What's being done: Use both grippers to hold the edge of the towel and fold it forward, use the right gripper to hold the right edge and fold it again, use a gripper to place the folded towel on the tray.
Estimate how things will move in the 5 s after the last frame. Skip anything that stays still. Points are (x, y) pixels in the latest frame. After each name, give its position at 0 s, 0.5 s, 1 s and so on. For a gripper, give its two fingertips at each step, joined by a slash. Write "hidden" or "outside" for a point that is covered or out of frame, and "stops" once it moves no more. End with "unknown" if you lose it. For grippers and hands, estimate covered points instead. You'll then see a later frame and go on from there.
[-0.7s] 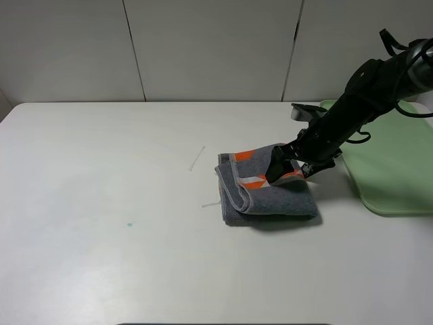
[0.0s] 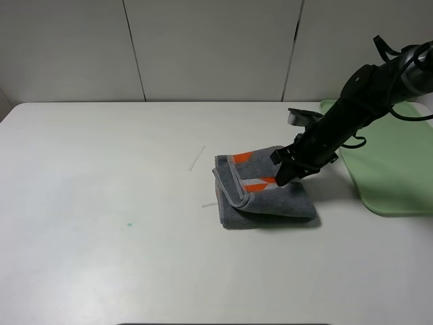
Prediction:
gray towel with orange and white stripes: (262, 189) (266, 184) (270, 179) (284, 170) (312, 158) (349, 143) (384, 134) (400, 131) (400, 137) (403, 152) (403, 152)
black robot gripper: (279, 186)/(283, 186) (283, 179)/(287, 179) (287, 172)/(291, 173) (299, 160)/(303, 161) (326, 148)/(330, 148) (362, 131)/(366, 132) (400, 124)/(404, 125) (416, 122)/(420, 124) (412, 127)/(421, 129) (397, 124)/(431, 131) (405, 114)/(432, 122)

